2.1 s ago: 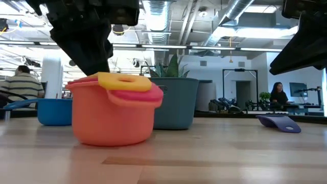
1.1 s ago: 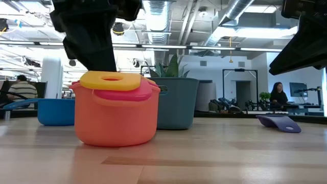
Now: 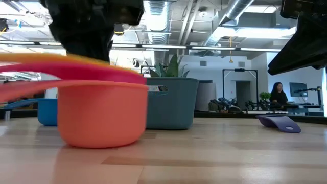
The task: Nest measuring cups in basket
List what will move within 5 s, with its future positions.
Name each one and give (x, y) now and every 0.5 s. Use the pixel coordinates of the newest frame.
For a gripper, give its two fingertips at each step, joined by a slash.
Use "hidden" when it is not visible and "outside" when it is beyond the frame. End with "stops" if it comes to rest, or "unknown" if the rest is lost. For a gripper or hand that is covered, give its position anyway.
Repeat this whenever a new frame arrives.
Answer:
coral measuring cup: (92, 110) (94, 95) (96, 100) (95, 112) (95, 111) (98, 111) stops
pink measuring cup: (90, 90) (93, 75) (94, 81) (93, 97) (94, 100) (96, 98) (99, 99) stops
yellow measuring cup: (89, 77) (91, 59) (94, 66) (94, 84) (94, 90) (96, 86) (99, 86) (98, 91) (99, 90) (99, 83) (99, 74)
robot's left gripper: (112, 94)/(112, 93) (118, 72)/(118, 71) (118, 81)/(118, 81) (116, 92)/(116, 92) (116, 93)/(116, 93) (117, 92)/(117, 92) (120, 88)/(120, 87) stops

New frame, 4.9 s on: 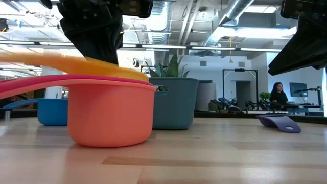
coral measuring cup: (100, 111) (100, 112) (92, 115) (117, 112) stops
pink measuring cup: (98, 101) (95, 103) (86, 107) (114, 102) stops
yellow measuring cup: (98, 77) (100, 63) (94, 66) (108, 79) (113, 58) (115, 33) (116, 58) (116, 78) (102, 105) (98, 108) (98, 108)
robot's left gripper: (119, 90)/(119, 89) (125, 73)/(125, 73) (118, 66)/(118, 66) (136, 65)/(136, 65) (135, 34)/(135, 34) (123, 16)/(123, 16) (125, 46)/(125, 46) (124, 69)/(124, 69) (105, 95)/(105, 95) (100, 94)/(102, 93) (95, 72)/(95, 70)
robot's right gripper: (269, 67)/(269, 72) (269, 67)/(269, 72) (269, 67)/(269, 72) (270, 68)/(269, 73) (271, 85)/(270, 88) (270, 84)/(270, 87) (275, 80)/(274, 84) (270, 75)/(270, 81) (269, 75)/(268, 81) (259, 79)/(260, 84) (250, 70)/(250, 75)

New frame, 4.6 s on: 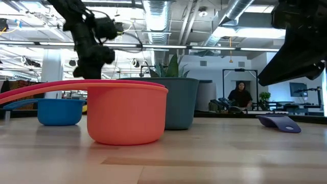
blue measuring cup: (55, 110) (55, 110) (55, 110) (55, 110) (71, 79) (94, 36) (105, 46) (113, 51) (113, 96) stops
robot's left gripper: (98, 89)/(100, 88) (92, 71)/(93, 69) (70, 91)/(69, 89) (62, 105)/(62, 106) (60, 91)/(60, 91) (99, 34)/(99, 34) (111, 46)/(111, 46) (110, 47)/(110, 47) (107, 51)/(115, 42) (89, 64)/(94, 65) (91, 96)/(96, 97)
robot's right gripper: (258, 78)/(259, 83) (247, 70)/(247, 74) (246, 72)/(246, 76) (247, 72)/(246, 75) (246, 71)/(247, 76) (242, 64)/(243, 70) (241, 61)/(242, 68) (245, 61)/(244, 67) (246, 62)/(246, 68) (250, 62)/(249, 69) (255, 64)/(253, 71)

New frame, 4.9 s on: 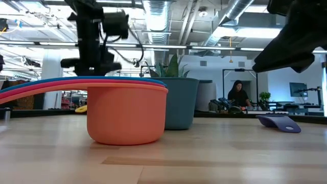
yellow measuring cup: (98, 108) (98, 108) (98, 108) (98, 108) (100, 99) (103, 77) (115, 52) (112, 45) (108, 60) (112, 81) (114, 89)
robot's left gripper: (92, 92)/(97, 93) (103, 101)/(106, 101) (101, 102)/(103, 102) (102, 103)/(104, 103) (97, 110)/(98, 110) (106, 85)/(106, 85) (124, 59)/(124, 59) (139, 56)/(139, 56) (141, 61)/(139, 59) (131, 55)/(129, 52) (77, 87)/(75, 85)
robot's right gripper: (254, 62)/(253, 69) (257, 70)/(255, 75) (256, 69)/(255, 75) (255, 70)/(254, 75) (254, 70)/(253, 76) (255, 72)/(254, 77) (245, 76)/(246, 81) (252, 75)/(251, 81) stops

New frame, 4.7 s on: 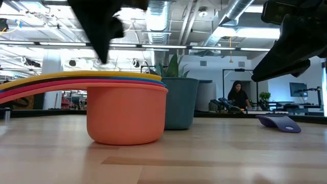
coral measuring cup: (117, 111) (118, 111) (119, 111) (120, 111) (120, 111) (120, 111) (120, 111) (120, 111) (120, 111) (121, 111) (127, 112)
pink measuring cup: (114, 101) (115, 101) (116, 101) (117, 101) (117, 101) (117, 101) (117, 101) (117, 101) (117, 101) (118, 101) (125, 102)
yellow measuring cup: (113, 90) (114, 89) (115, 88) (116, 88) (116, 88) (116, 88) (116, 88) (116, 88) (116, 88) (117, 88) (126, 88)
blue measuring cup: (113, 96) (114, 96) (115, 96) (116, 96) (116, 96) (116, 96) (116, 96) (116, 96) (116, 96) (117, 96) (123, 96)
green measuring cup: hidden hidden hidden hidden hidden hidden hidden hidden (321, 63) (264, 30) (205, 11)
robot's left gripper: (105, 64)/(103, 62) (84, 80)/(81, 76) (61, 80)/(58, 77) (69, 54)/(69, 52) outside outside (32, 84)/(26, 87) (48, 88)/(43, 91) (48, 88)/(43, 91) (75, 93)/(70, 93) (115, 72)/(112, 66)
robot's right gripper: (253, 73)/(252, 79) (251, 74)/(250, 79) (251, 72)/(250, 78) (250, 72)/(249, 78) (241, 71)/(241, 77) (242, 70)/(242, 76) outside outside outside (285, 47)/(285, 48) (194, 18)/(196, 22)

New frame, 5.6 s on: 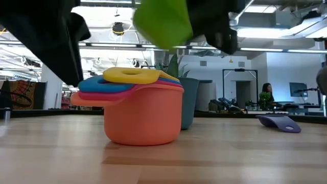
green measuring cup: (163, 18) (141, 34) (139, 66) (142, 76) (144, 81) stops
robot's left gripper: (80, 85)/(74, 83) (74, 40)/(70, 34) (74, 40)/(70, 34) (62, 38)/(56, 33) (87, 36)/(86, 33) (104, 49)/(105, 48) (33, 67)/(29, 65) outside outside outside outside
robot's right gripper: (171, 41)/(172, 42) (155, 58)/(156, 60) (157, 64)/(163, 71) (169, 43)/(182, 62) (252, 60)/(257, 65) (271, 14)/(266, 25) (232, 9)/(231, 15) (229, 13)/(228, 18) (216, 26)/(216, 30) (217, 22)/(216, 27) (226, 15)/(224, 21)

